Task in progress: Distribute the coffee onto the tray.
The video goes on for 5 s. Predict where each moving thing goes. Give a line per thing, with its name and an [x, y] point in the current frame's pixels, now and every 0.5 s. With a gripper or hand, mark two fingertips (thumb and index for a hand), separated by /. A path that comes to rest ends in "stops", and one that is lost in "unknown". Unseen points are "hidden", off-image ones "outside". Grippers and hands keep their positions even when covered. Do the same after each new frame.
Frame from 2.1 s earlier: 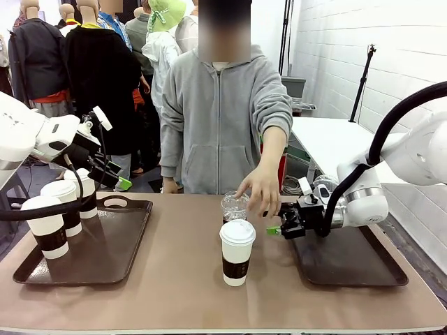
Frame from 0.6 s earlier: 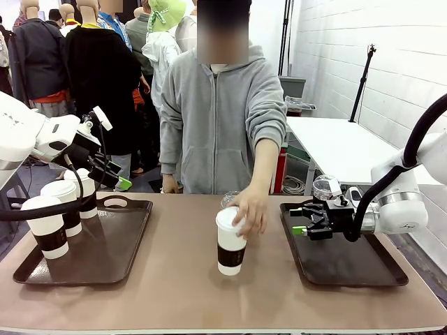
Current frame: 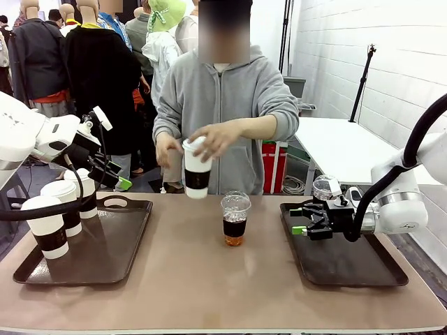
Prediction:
white paper coffee cup with black sleeve: [198, 167] [177, 171] [156, 175] [135, 179] [120, 198] [105, 218] [102, 222] stops
clear plastic cup of iced coffee: [235, 218] [235, 218] [235, 218] [235, 218] [235, 218] [235, 218] [235, 218] [235, 218] [235, 219] [235, 219] [245, 217]
hand on the left: [182, 151]/[175, 165] [172, 158]/[156, 168] [161, 165]/[138, 170] [151, 172]/[120, 172] [136, 193]/[104, 192] [122, 214]/[88, 212] [154, 199]/[143, 198] [191, 190]/[190, 192] [188, 194]/[185, 198] [186, 195]/[183, 200] outside
hand on the right: [188, 141]/[193, 154] [205, 149]/[209, 161] [221, 156]/[224, 167] [238, 164]/[239, 174] [252, 179]/[253, 187] [266, 194]/[268, 201] [269, 196]/[271, 203] outside outside outside outside
robot's right gripper: [290, 214]/[292, 230] [287, 214]/[290, 230] [274, 214]/[275, 229] [259, 214]/[260, 229] [252, 212]/[253, 227] [247, 212]/[248, 227] [241, 212]/[243, 226] [236, 216]/[238, 229] [230, 218]/[233, 231] [227, 221]/[230, 231] [227, 220]/[229, 229]

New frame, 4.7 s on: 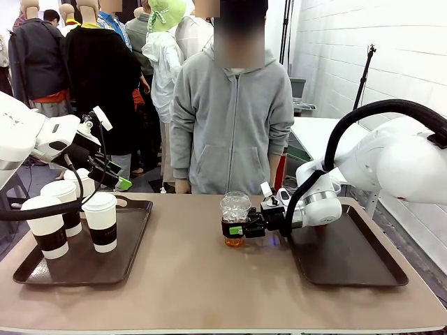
clear plastic cup of iced coffee: [235, 219] [253, 215] [271, 211] [287, 210] [294, 212] [302, 216] [322, 227] [330, 237] stops
robot's right gripper: [227, 222]/[229, 231] [228, 214]/[231, 223] [245, 209]/[249, 217] [280, 214]/[286, 224] [283, 216]/[288, 226] [289, 219]/[295, 229] [313, 230]/[316, 241] [322, 239]/[324, 251] [322, 238]/[324, 249] [323, 237]/[326, 251] [332, 237]/[335, 253]

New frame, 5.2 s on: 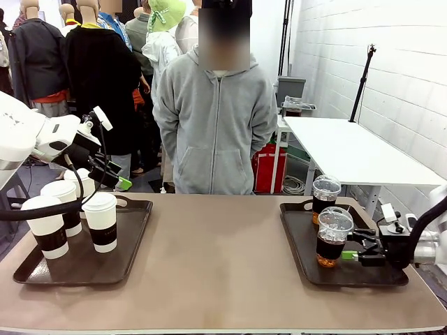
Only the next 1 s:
robot's right gripper: [340, 239]/[343, 254] [358, 242]/[361, 257] [356, 242]/[360, 257]

